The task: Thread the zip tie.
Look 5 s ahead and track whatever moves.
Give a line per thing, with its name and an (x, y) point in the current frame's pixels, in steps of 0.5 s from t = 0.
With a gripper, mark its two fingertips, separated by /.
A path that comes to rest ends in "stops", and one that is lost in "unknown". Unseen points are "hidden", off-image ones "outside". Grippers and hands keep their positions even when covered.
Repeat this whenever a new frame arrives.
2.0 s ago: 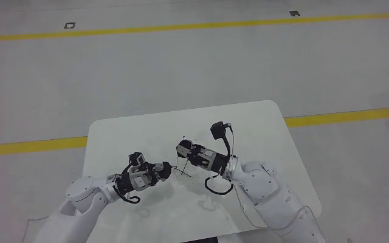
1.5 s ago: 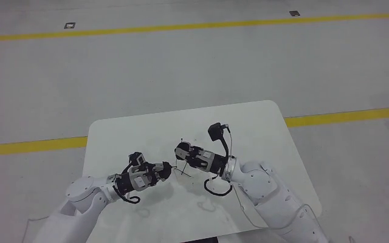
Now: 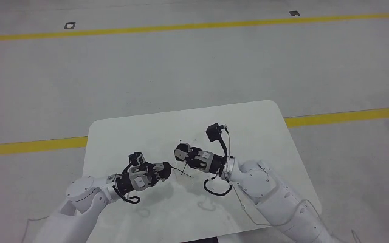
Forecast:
black zip tie: (177, 154) (178, 153) (179, 152) (178, 151) (180, 150) (183, 148) (184, 146) (184, 146) (184, 147) (182, 150) (180, 154)
left gripper: (170, 166)/(169, 170) (170, 165)/(169, 168) (170, 163)/(168, 167) (172, 163)/(171, 167) (170, 162)/(169, 166) (170, 161)/(169, 165) (170, 165)/(169, 168) (169, 172)/(168, 173) (170, 171)/(168, 172) (167, 174)/(166, 174) (165, 172)/(164, 173)
right gripper: (175, 151)/(177, 151) (175, 150)/(177, 150) (176, 149)/(177, 149) (175, 148)/(177, 148) (178, 147)/(179, 147) (180, 145)/(181, 146) (182, 144)/(182, 145) (182, 144)/(182, 145) (181, 144)/(182, 146) (180, 147)/(181, 147) (178, 151)/(179, 151)

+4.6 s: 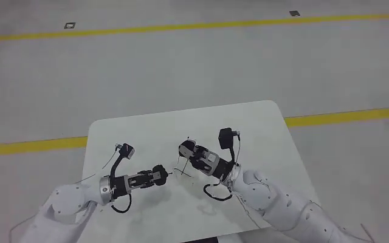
black zip tie: (182, 150) (180, 154) (180, 155) (179, 155) (174, 154) (169, 149) (166, 150) (170, 149) (175, 152) (175, 157) (175, 160)
right gripper: (180, 148)/(181, 148) (178, 151)/(179, 151) (177, 151)/(179, 151) (177, 152)/(179, 152) (172, 151)/(173, 151) (167, 146)/(168, 147) (164, 147)/(165, 147) (168, 146)/(169, 146) (172, 150)/(173, 149) (173, 155)/(174, 154) (172, 158)/(174, 156)

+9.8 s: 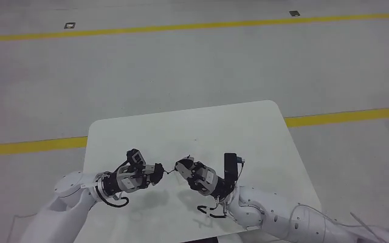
black zip tie: (178, 165) (178, 165) (180, 162) (180, 161) (181, 159) (179, 160) (178, 160) (178, 159) (183, 154) (185, 149) (190, 140)
black zip tie: (159, 172) (159, 168) (160, 165) (162, 164) (162, 163) (162, 163) (162, 163) (162, 163) (164, 163) (168, 161) (175, 154)
left gripper: (162, 169)/(162, 173) (164, 165)/(163, 168) (165, 161)/(164, 165) (167, 160)/(166, 164) (167, 160)/(166, 163) (167, 160)/(166, 163) (167, 160)/(166, 163) (167, 160)/(166, 163) (168, 160)/(167, 163) (172, 158)/(171, 161) (180, 150)/(178, 154)
right gripper: (176, 163)/(179, 162) (175, 162)/(177, 161) (177, 160)/(179, 159) (177, 158)/(179, 158) (178, 156)/(180, 155) (176, 156)/(178, 155) (175, 156)/(177, 156) (174, 156)/(177, 155) (174, 166)/(184, 150) (177, 176)/(192, 148) (180, 178)/(197, 149)

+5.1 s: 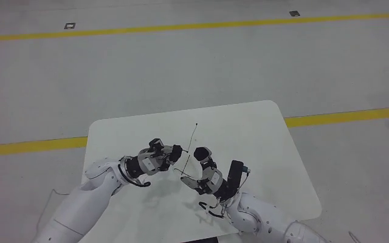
black zip tie: (191, 138) (183, 142) (167, 94) (163, 92) stops
black zip tie: (177, 152) (171, 159) (157, 112) stops
left gripper: (181, 149)/(180, 152) (175, 154)/(174, 158) (160, 108)/(160, 111) stops
right gripper: (181, 178)/(198, 149) (183, 173)/(194, 151) (180, 177)/(186, 156) (179, 174)/(185, 154) (179, 170)/(184, 152) (181, 144)/(180, 144) (190, 131)/(183, 138) (202, 125)/(188, 140) (207, 118)/(187, 138) (209, 108)/(183, 132) (210, 101)/(179, 127)

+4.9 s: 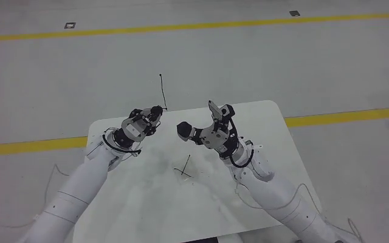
black zip tie: (163, 92) (163, 92) (163, 92) (162, 92) (162, 92) (162, 92) (161, 92) (165, 94) (168, 97) (171, 103) (168, 109)
right gripper: (210, 101)/(179, 127) (202, 101)/(175, 124) (184, 100)/(167, 117) (174, 103)/(163, 113) (171, 105)/(164, 112) (168, 108)/(165, 111) (167, 108)/(167, 110) (167, 109)/(167, 111) (168, 112)/(167, 113) (168, 115)/(167, 116) (169, 120)/(168, 122)

